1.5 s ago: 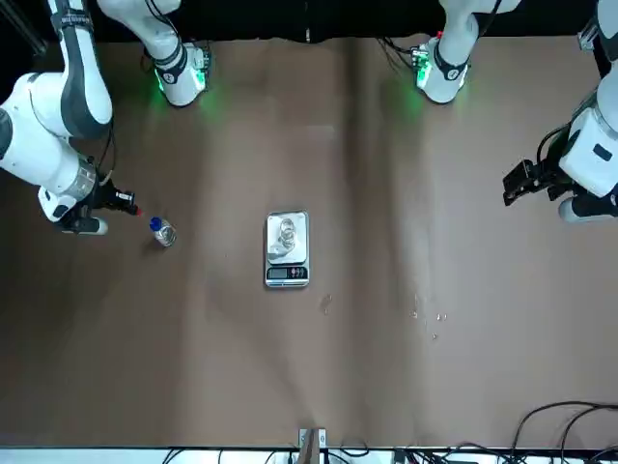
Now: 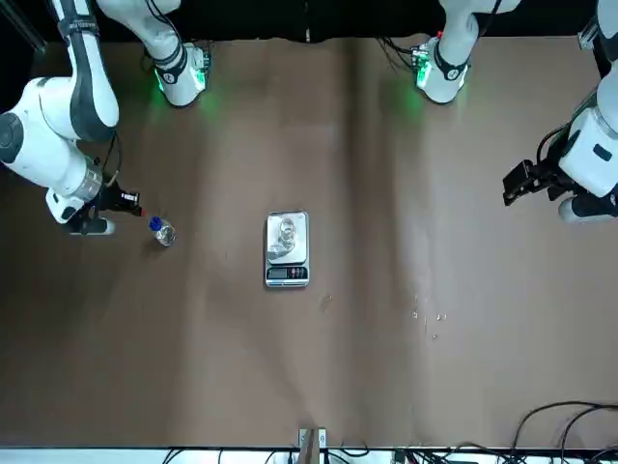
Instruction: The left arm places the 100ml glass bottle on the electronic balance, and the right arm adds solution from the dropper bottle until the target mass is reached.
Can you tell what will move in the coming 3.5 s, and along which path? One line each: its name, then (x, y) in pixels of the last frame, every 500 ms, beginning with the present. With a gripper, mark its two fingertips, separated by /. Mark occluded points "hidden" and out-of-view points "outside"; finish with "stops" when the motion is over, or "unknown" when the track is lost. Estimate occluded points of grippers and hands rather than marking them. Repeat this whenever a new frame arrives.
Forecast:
left gripper: (142, 209)/(140, 216) (140, 209)/(138, 216) (142, 209)/(140, 216) (146, 211)/(143, 218) (151, 214)/(147, 220) (149, 218)/(147, 224) (128, 212)/(126, 221) (103, 180)/(101, 189)

